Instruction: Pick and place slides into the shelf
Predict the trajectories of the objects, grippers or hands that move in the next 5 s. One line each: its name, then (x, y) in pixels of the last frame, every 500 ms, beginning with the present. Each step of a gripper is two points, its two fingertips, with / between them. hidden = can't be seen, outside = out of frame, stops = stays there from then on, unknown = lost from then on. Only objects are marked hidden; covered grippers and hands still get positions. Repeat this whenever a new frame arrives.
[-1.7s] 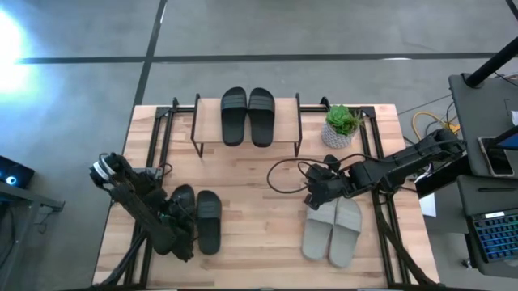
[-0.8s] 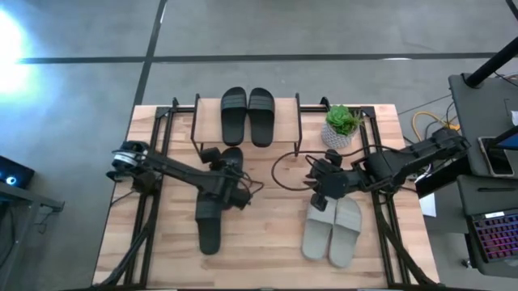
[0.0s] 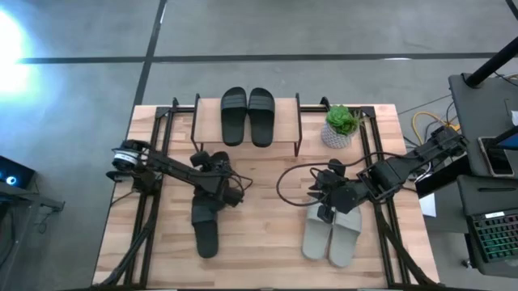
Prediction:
black slide sandal: (219, 180) (219, 182) (219, 183) (219, 183) (219, 183) (219, 183) (218, 174) (216, 163) (216, 154) (216, 147) (217, 141)
robot's left gripper: (214, 166)/(214, 166) (214, 164)/(218, 170) (214, 167)/(218, 175) (225, 187)/(230, 194) (232, 219)/(232, 219) (230, 217)/(230, 217) (227, 210)/(227, 210) (220, 197)/(220, 197) (214, 179)/(214, 179) (222, 167)/(222, 167) (226, 175)/(226, 175)

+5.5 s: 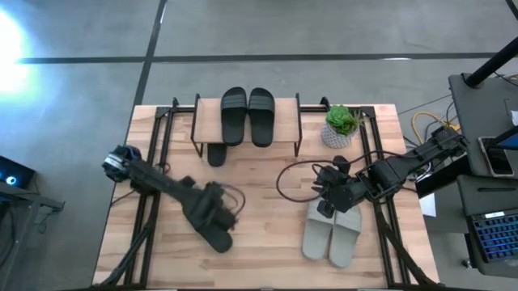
black slide sandal: (207, 226) (207, 226) (207, 226) (207, 226) (202, 223) (214, 206) (235, 183) (240, 171) stops
robot's left gripper: (200, 202)/(201, 203) (198, 224)/(205, 232) (200, 223)/(206, 231) (202, 218)/(207, 226) (191, 212)/(195, 219) (204, 203)/(204, 203) (231, 171)/(231, 171) (235, 160)/(235, 160) (233, 164)/(236, 170) (241, 201)/(243, 209) (247, 215)/(247, 215)

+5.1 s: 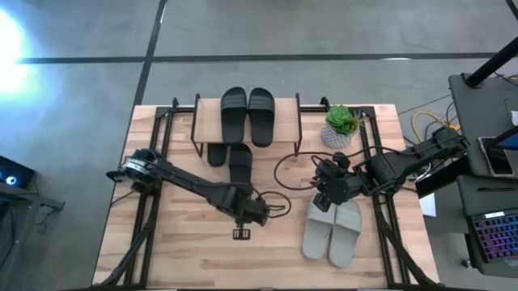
black slide sandal: (240, 170) (240, 170) (241, 155) (240, 140) stops
robot's left gripper: (251, 215)/(251, 215) (243, 207)/(243, 207) (245, 193)/(245, 193) (243, 168)/(243, 168) (241, 163)/(241, 163) (241, 177)/(241, 177) (192, 137)/(192, 137) (171, 132)/(171, 132) (180, 121)/(180, 121) (192, 121)/(192, 121) (191, 127)/(191, 127)

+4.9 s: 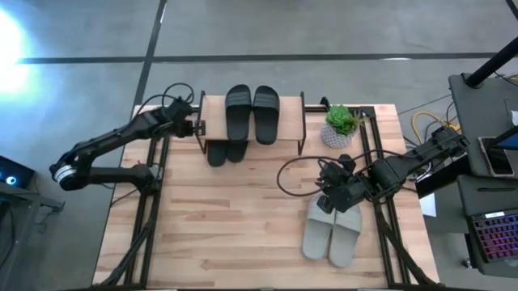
gray slide sandal: (319, 226) (319, 226) (319, 226) (319, 226) (319, 226) (319, 226) (320, 218) (303, 203) (285, 190) (268, 177) (259, 177)
robot's left gripper: (193, 126)/(193, 126) (195, 129)/(195, 129) (234, 187)/(234, 187) (247, 222)/(247, 223) (220, 215)/(222, 223) (199, 218)/(200, 223) (192, 215)/(193, 219) (186, 204)/(187, 207) (184, 188)/(185, 191) (180, 184)/(182, 187) (177, 183)/(178, 186)
robot's right gripper: (316, 183)/(318, 180) (335, 203)/(336, 200) (357, 222)/(358, 219) (358, 257)/(360, 252) (334, 244)/(336, 231) (318, 234)/(322, 224) (323, 208)/(328, 200) (310, 187)/(310, 186) (280, 167)/(280, 167) (265, 166)/(265, 166) (262, 165)/(263, 158)

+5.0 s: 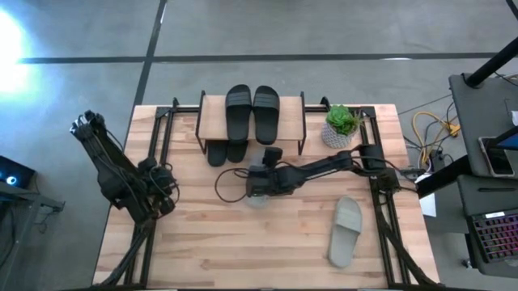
gray slide sandal: (259, 177) (258, 179) (258, 179) (258, 179) (258, 179) (259, 174) (260, 164) (263, 147) (264, 139) stops
robot's right gripper: (262, 165)/(263, 158) (258, 167)/(260, 158) (262, 173)/(264, 164) (259, 209)/(260, 201) (252, 222)/(252, 222) (251, 211)/(251, 211) (254, 196)/(254, 196) (257, 178)/(257, 177) (258, 165)/(258, 165) (277, 180)/(277, 180) (327, 203)/(327, 203)

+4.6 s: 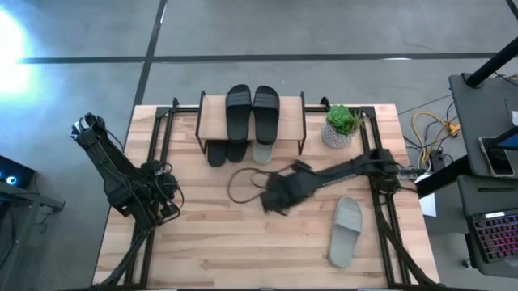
gray slide sandal: (345, 231) (345, 231) (345, 231) (345, 231) (345, 231) (344, 230) (314, 210) (291, 183) (285, 177) stops
robot's right gripper: (288, 184)/(288, 184) (332, 207)/(332, 207) (347, 228)/(352, 219) (350, 229)/(355, 219) (346, 230)/(351, 220) (349, 217)/(351, 214) (322, 196)/(322, 195) (287, 167)/(287, 167) (284, 156)/(284, 156) (283, 162)/(284, 156) (283, 171)/(285, 164)

